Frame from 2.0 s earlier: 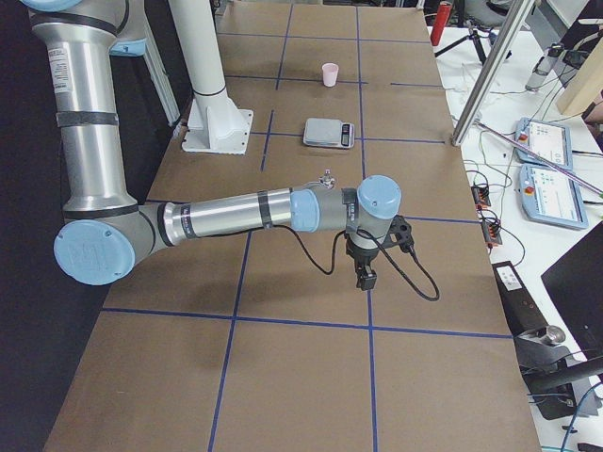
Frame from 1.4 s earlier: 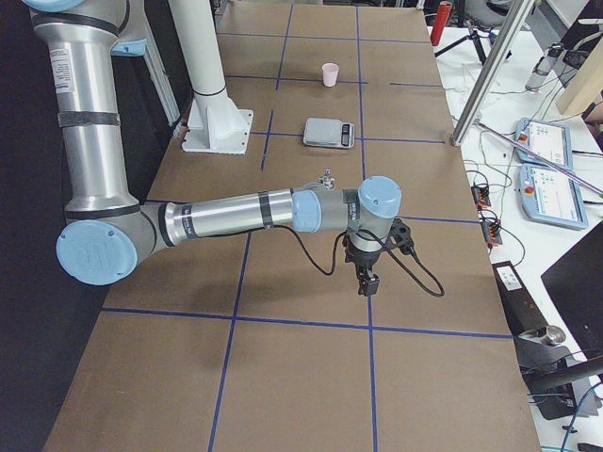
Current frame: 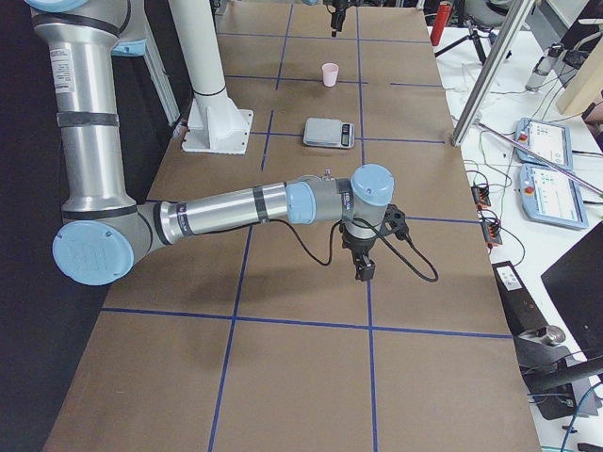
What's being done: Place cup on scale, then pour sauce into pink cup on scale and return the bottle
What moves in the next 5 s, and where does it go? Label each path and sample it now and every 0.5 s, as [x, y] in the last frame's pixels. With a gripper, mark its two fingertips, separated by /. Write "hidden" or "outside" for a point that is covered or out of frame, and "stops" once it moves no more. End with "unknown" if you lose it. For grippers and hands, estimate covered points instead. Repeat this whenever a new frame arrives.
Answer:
pink cup: [330, 74] [330, 74] [330, 74] [330, 74] [330, 74] [332, 75] [334, 81] [331, 100] [329, 117] stops
robot's left gripper: [338, 35]/[333, 40] [336, 48]/[331, 54] [334, 56]/[330, 64] [334, 60]/[330, 69] [333, 66]/[330, 73] [332, 69]/[331, 69] [333, 75]/[333, 75] [332, 100]/[332, 100] [327, 112]/[327, 112] stops
robot's right gripper: [346, 248]/[359, 277] [344, 243]/[356, 272] [344, 238]/[356, 266] [344, 236]/[356, 264] [346, 234]/[358, 262] [346, 231]/[359, 258] [346, 224]/[359, 250] [346, 217]/[357, 244] [345, 216]/[356, 242] stops

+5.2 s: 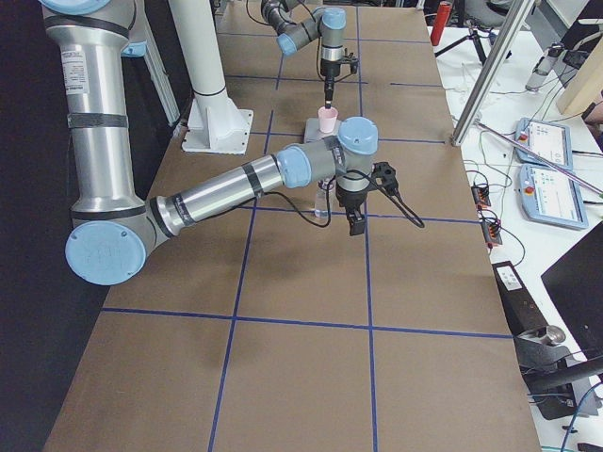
robot's left gripper: [328, 105]/[328, 110] [331, 100]/[332, 105] [334, 98]/[334, 103] [337, 96]/[337, 101] [344, 88]/[345, 92] [353, 68]/[353, 72] [357, 59]/[356, 64] stops
robot's right gripper: [343, 205]/[353, 231] [334, 172]/[339, 196] [319, 164]/[320, 186] [309, 165]/[310, 185] [311, 175]/[310, 194] [314, 182]/[311, 200] [317, 186]/[315, 204] [316, 191]/[315, 209] [317, 191]/[316, 208] stops

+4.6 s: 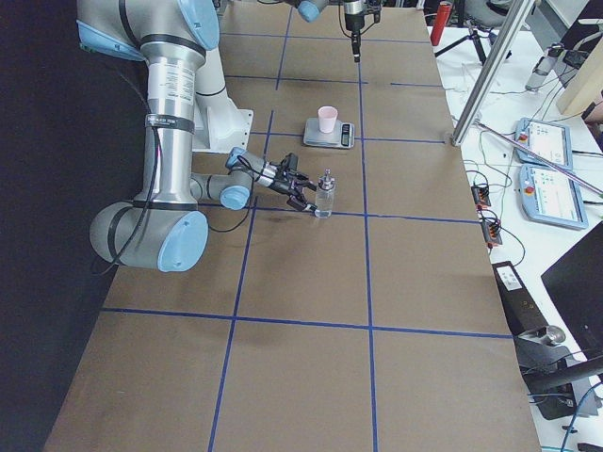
clear glass sauce bottle: [324, 195] [324, 195] [324, 195] [327, 190] [330, 186] [332, 179] [334, 166] [334, 151] [334, 138] stops
robot's left gripper: [357, 59]/[357, 64] [357, 59]/[356, 64] [357, 59]/[356, 64] [357, 59]/[356, 64] [357, 59]/[356, 64] [357, 58]/[356, 63] [359, 51]/[358, 56] [366, 30]/[364, 36] [369, 18]/[366, 24] stops
robot's right gripper: [319, 191]/[317, 209] [322, 190]/[321, 208] [327, 190]/[326, 207] [328, 189]/[329, 207] [331, 193]/[332, 206] [338, 184]/[339, 196] [340, 170]/[342, 181] [337, 156]/[339, 166] [337, 145]/[340, 150] [335, 146]/[339, 145] [337, 146]/[341, 140]

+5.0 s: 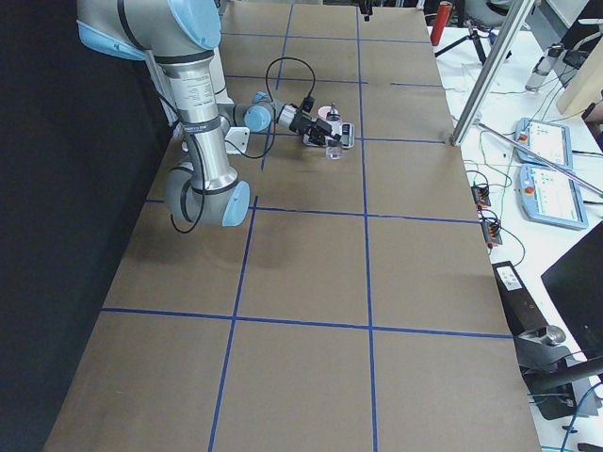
clear glass sauce bottle: [334, 135] [334, 136] [335, 136] [336, 133] [337, 130] [338, 126] [338, 122] [337, 120] [336, 117] [335, 122] [335, 144]
robot's right gripper: [337, 147]/[341, 140] [336, 146]/[341, 137] [337, 146]/[342, 135] [338, 144]/[343, 132] [340, 142]/[346, 128] [341, 139]/[347, 125] [342, 136]/[348, 122] [342, 137]/[346, 127] [340, 131]/[343, 127] [340, 139]/[342, 142] [340, 151]/[341, 161]

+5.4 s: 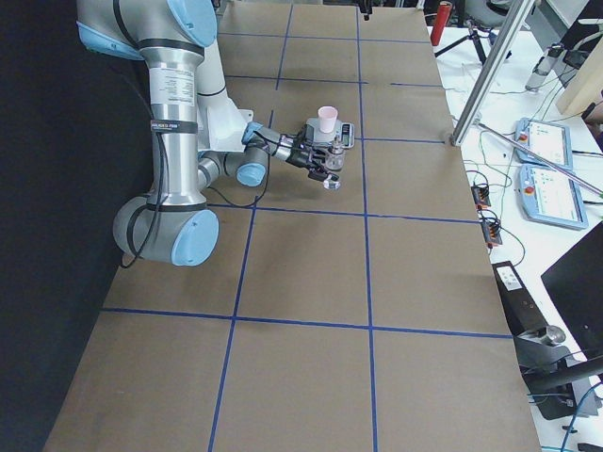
clear glass sauce bottle: [334, 164] [333, 174] [332, 181] [331, 184] [331, 186] [330, 188] stops
robot's right gripper: [339, 166]/[339, 177] [337, 179]/[337, 191] [336, 187]/[336, 199] [335, 187]/[334, 200] [335, 189]/[334, 202] [334, 192]/[334, 204] [333, 188]/[332, 206] [327, 189]/[326, 206] [316, 192]/[316, 210] [309, 202]/[309, 222] [319, 211]/[320, 232]

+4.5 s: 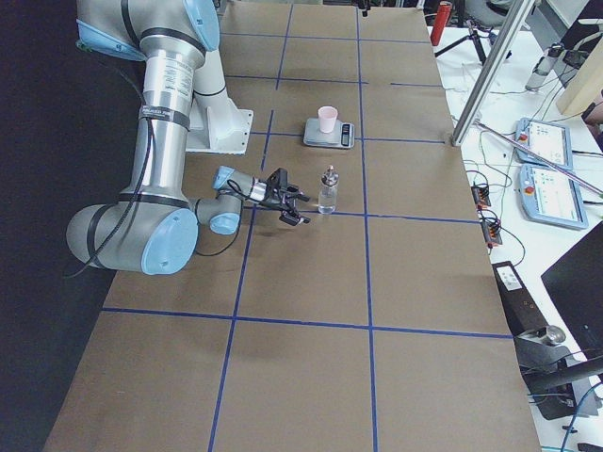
robot's left gripper: [367, 12]/[364, 18] [366, 14]/[363, 19] [367, 16]/[363, 22] [370, 14]/[367, 18] [372, 7]/[369, 11] [367, 1]/[364, 5] [359, 1]/[357, 7] outside outside stops
robot's right gripper: [309, 202]/[310, 222] [318, 211]/[319, 231] [332, 223]/[334, 245] [340, 240]/[342, 266] [333, 262]/[336, 292] [325, 268]/[329, 299] [327, 265]/[331, 296] [335, 266]/[343, 297] [346, 270]/[353, 302] stops

